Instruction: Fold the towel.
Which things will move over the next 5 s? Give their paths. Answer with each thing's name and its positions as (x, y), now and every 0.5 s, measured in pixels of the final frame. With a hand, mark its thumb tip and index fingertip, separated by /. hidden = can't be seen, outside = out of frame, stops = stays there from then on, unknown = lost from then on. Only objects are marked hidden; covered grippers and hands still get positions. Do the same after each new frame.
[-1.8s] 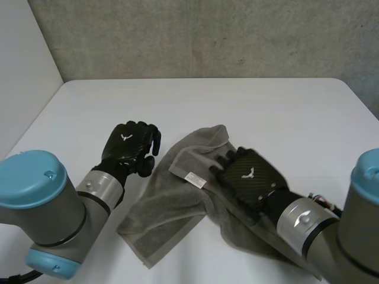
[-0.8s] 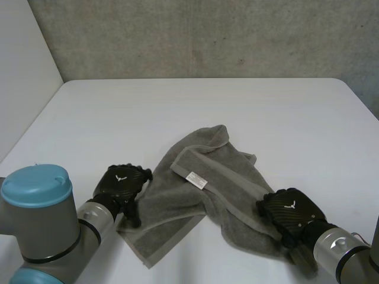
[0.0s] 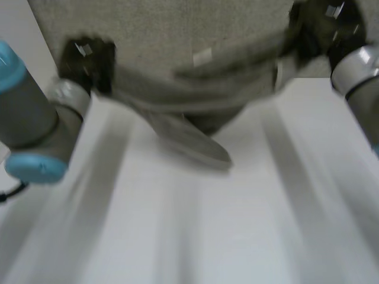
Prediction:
grey towel: (197, 98) (192, 151) (200, 159) (206, 164) (207, 164) (210, 162) (212, 156) (213, 156) (213, 152) (209, 142) (205, 133)
left robot hand: (107, 89)/(113, 71) (118, 151)/(124, 133) (127, 164)/(136, 145) (135, 175)/(145, 154) (135, 175)/(144, 155) (134, 179)/(145, 155) (131, 193)/(146, 157) (139, 183)/(152, 157) (137, 162)/(148, 143) (120, 123)/(129, 108) (103, 85)/(110, 73)
right robot hand: (299, 53)/(291, 34) (278, 140)/(268, 125) (291, 173)/(266, 143) (297, 199)/(264, 162) (277, 198)/(261, 181) (288, 187)/(275, 173) (324, 148)/(317, 132) (321, 152)/(314, 136) (315, 144)/(307, 128) (304, 116)/(296, 103) (293, 89)/(284, 77)

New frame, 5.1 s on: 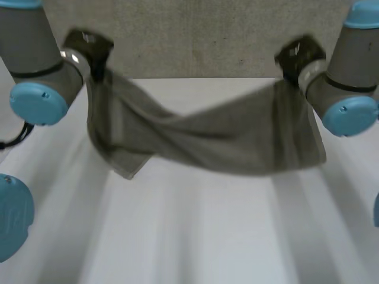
grey towel: (204, 131) (181, 57) (192, 128) (197, 144) (202, 159) (200, 169) (202, 172) (202, 170) (202, 167) (202, 163) (205, 157)
left robot hand: (99, 77)/(107, 66) (101, 35)/(103, 24) (96, 154)/(103, 138) (89, 171)/(99, 153) (82, 188)/(95, 167) (73, 202)/(99, 157) (76, 238)/(109, 190) (77, 224)/(103, 187) (74, 208)/(94, 180) (67, 182)/(80, 162) (87, 165)/(99, 151)
right robot hand: (291, 83)/(282, 72) (282, 46)/(273, 31) (300, 150)/(289, 135) (327, 156)/(316, 142) (355, 163)/(342, 149) (340, 176)/(329, 164) (338, 181)/(326, 168) (336, 183)/(325, 170) (345, 174)/(334, 162) (363, 143)/(352, 132) (325, 125)/(315, 114)

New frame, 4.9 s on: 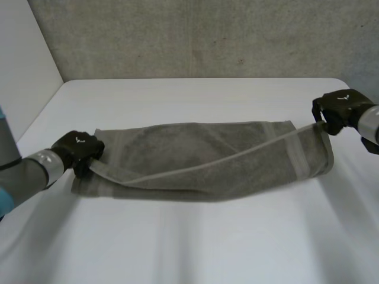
grey towel: (205, 161) (204, 143) (200, 144) (198, 146) (201, 146) (203, 147) (208, 149) (210, 149) (214, 151) (209, 153) (206, 154)
left robot hand: (85, 171)/(98, 157) (95, 139)/(103, 125) (107, 132)/(113, 94) (105, 128)/(113, 73) (105, 138)/(114, 79) (106, 152)/(117, 91) (108, 158)/(120, 96) (129, 164)/(145, 104) (139, 164)/(157, 104) (140, 150)/(153, 89) (163, 150)/(174, 94)
right robot hand: (329, 130)/(318, 120) (308, 106)/(302, 94) (296, 111)/(289, 76) (305, 144)/(287, 104) (269, 143)/(252, 113) (221, 132)/(208, 113) (197, 136)/(174, 108) (245, 159)/(226, 133) (261, 145)/(249, 128) (223, 146)/(206, 122) (216, 161)/(198, 125)

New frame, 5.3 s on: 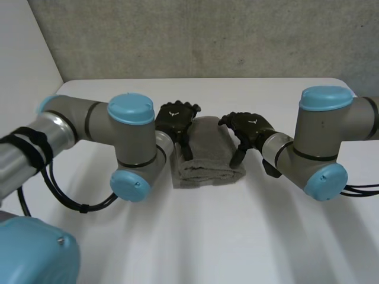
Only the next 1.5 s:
left robot hand: (189, 159)/(200, 110) (190, 177)/(192, 136) (174, 160)/(179, 109) (160, 140)/(167, 83)
right robot hand: (233, 166)/(220, 123) (229, 182)/(214, 140) (240, 162)/(225, 112) (252, 129)/(239, 72)

